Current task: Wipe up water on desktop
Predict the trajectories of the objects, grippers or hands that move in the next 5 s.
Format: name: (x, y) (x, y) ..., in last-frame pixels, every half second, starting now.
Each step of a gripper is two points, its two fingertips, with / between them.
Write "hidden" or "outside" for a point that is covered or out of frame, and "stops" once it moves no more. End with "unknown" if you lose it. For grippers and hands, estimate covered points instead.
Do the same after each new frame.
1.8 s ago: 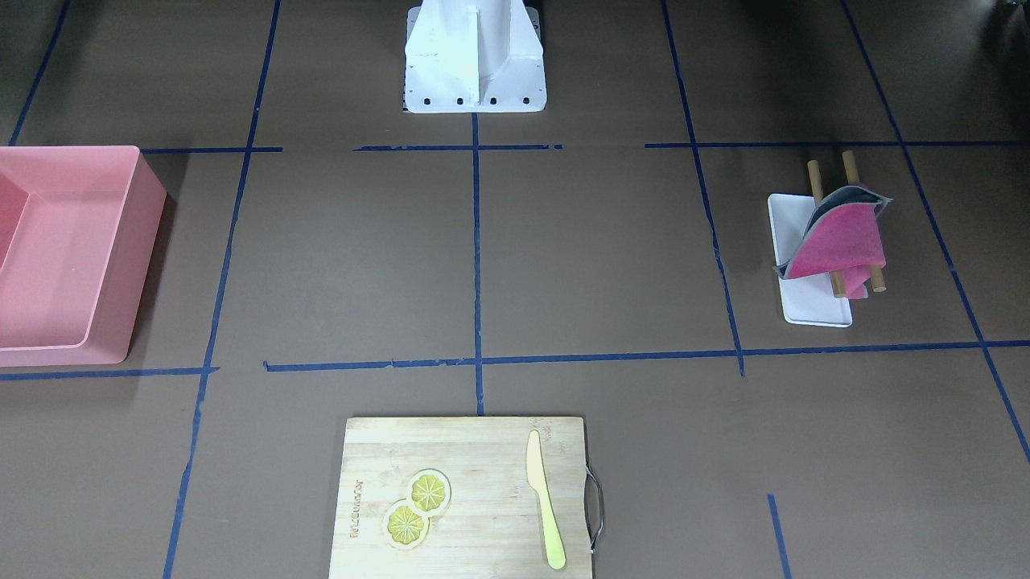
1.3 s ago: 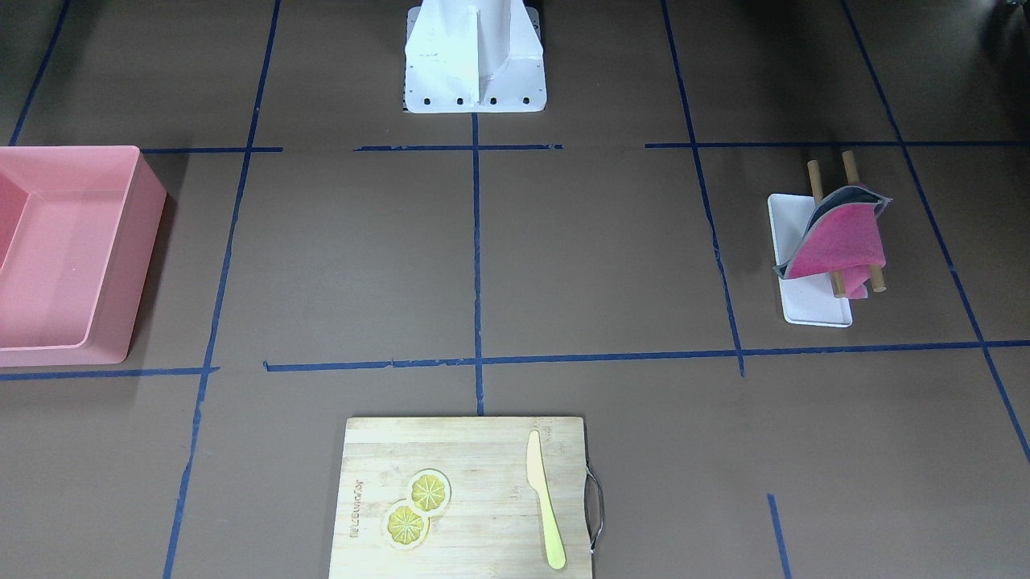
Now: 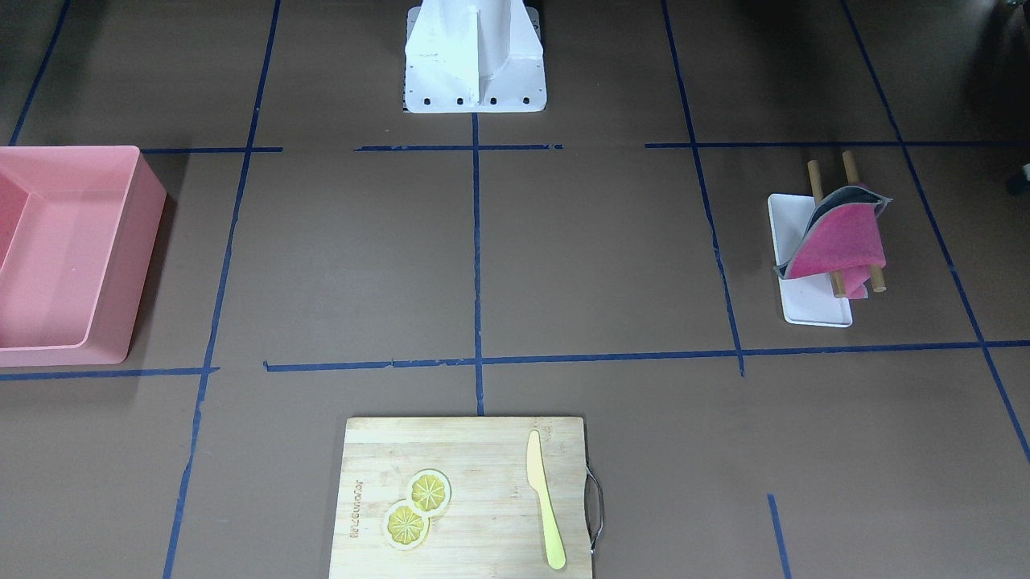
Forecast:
pink and grey cloth: (837, 240) (837, 240) (837, 240) (837, 240) (837, 240) (837, 240) (837, 240) (837, 240) (836, 230) (835, 207) (834, 184)
robot's left gripper: outside/(1011, 192) (979, 206)/(933, 201) (929, 211)/(885, 212) (909, 207)/(865, 208) (902, 209)/(863, 210) (887, 210)/(866, 210) (885, 209)/(865, 209) (881, 208)/(860, 208) (869, 208)/(866, 208) (863, 193)/(862, 193) (867, 149)/(866, 149)

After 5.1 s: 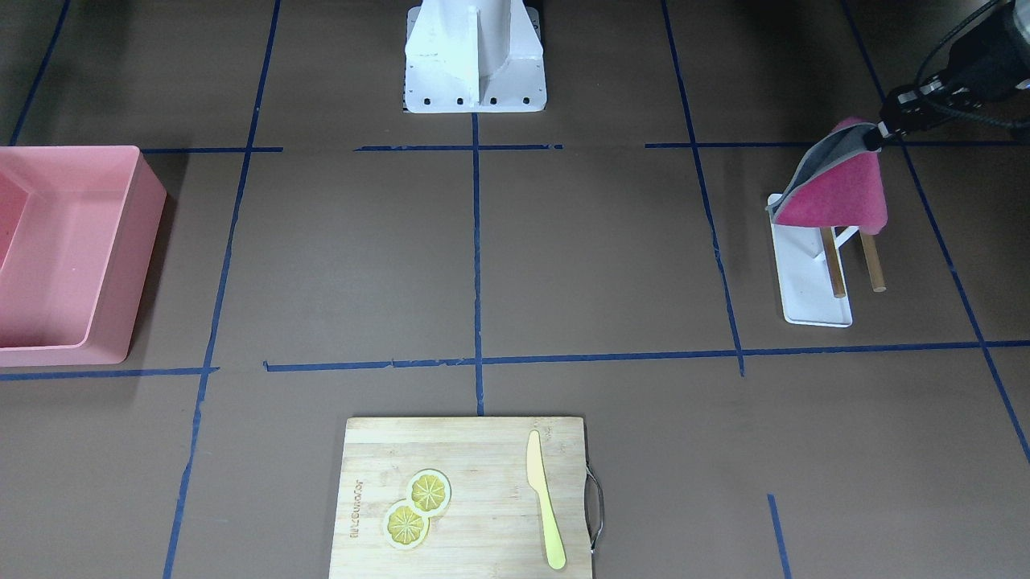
pink and grey cloth: (834, 182) (792, 191) (739, 207) (664, 237) (610, 235) (570, 216) (532, 197) (519, 190) (507, 183) stops
robot's left gripper: (868, 146)/(868, 146) (855, 138)/(854, 138) (771, 174)/(771, 174) (684, 209)/(684, 209) (627, 208)/(626, 208) (585, 180)/(584, 179) (544, 155)/(543, 155) (519, 140)/(519, 139) (510, 135)/(510, 134) stops
robot's right gripper: outside outside (101, 222)/(34, 250) (269, 208)/(205, 246) (413, 166)/(355, 212) (486, 131)/(436, 179) (494, 129)/(446, 176) (502, 128)/(456, 173) (504, 129)/(462, 170) (505, 131)/(465, 169) (496, 146)/(484, 158)

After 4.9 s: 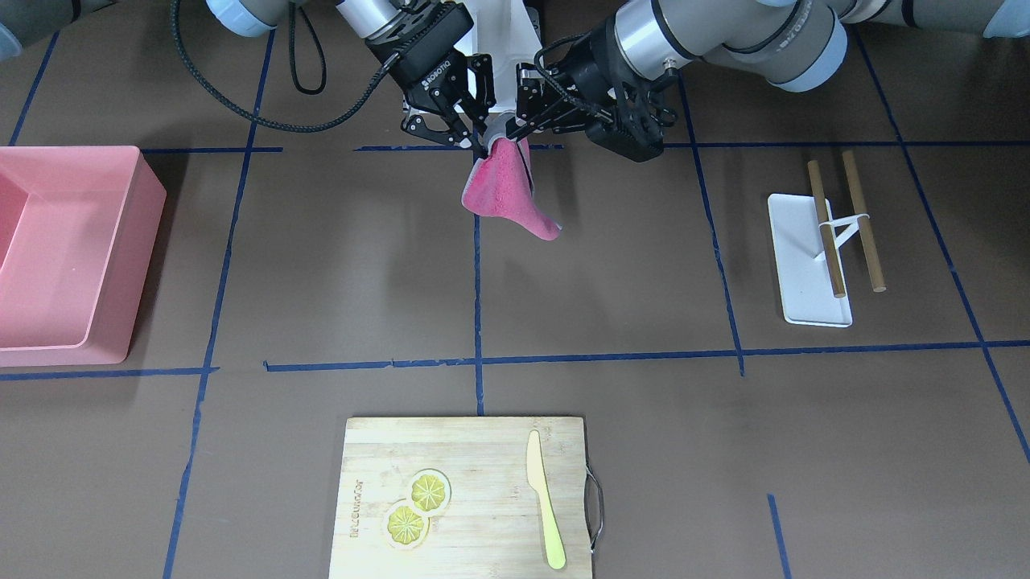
pink and grey cloth: (505, 183) (504, 181) (502, 179) (487, 172) (439, 157) (391, 142) (366, 156) (353, 186) (340, 217) (330, 256) (325, 270)
robot's left gripper: (509, 134)/(508, 134) (507, 133)/(506, 132) (512, 135)/(499, 130) (547, 145)/(494, 124) (597, 159)/(542, 143) (700, 172)/(652, 162) (802, 212)/(754, 201) (899, 226)/(847, 215) (931, 218)/(878, 206) stops
robot's right gripper: (499, 143)/(480, 161) (492, 151)/(490, 152) (491, 151)/(490, 152) (483, 146)/(482, 147) (436, 113)/(434, 114) (376, 96)/(374, 97) (329, 108)/(327, 109) (307, 122)/(305, 122) (339, 190)/(337, 190) (327, 256)/(326, 256) (266, 307)/(263, 307)

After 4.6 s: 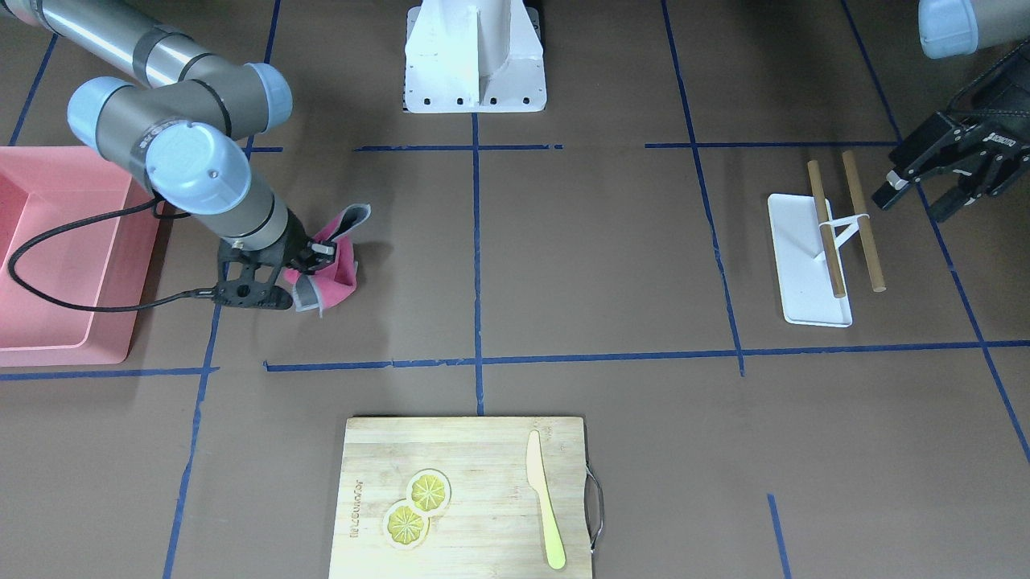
pink and grey cloth: (327, 267) (325, 271) (323, 275) (320, 279) (363, 233) (364, 228) (319, 268) (275, 308) (188, 280) (101, 250) (30, 229)
robot's left gripper: (930, 219)/(878, 208) (956, 222)/(903, 212) outside/(984, 219) outside/(1009, 222) outside/(1013, 227) outside/(1020, 227) outside/(1019, 226) outside/(1021, 227) outside outside outside
robot's right gripper: (313, 270)/(311, 270) (246, 320)/(244, 319) (226, 333)/(224, 332) (319, 270)/(317, 270) (389, 195)/(388, 195) (379, 212)/(377, 211) (318, 278)/(316, 278) (262, 303)/(260, 303) (154, 233)/(152, 233) outside outside

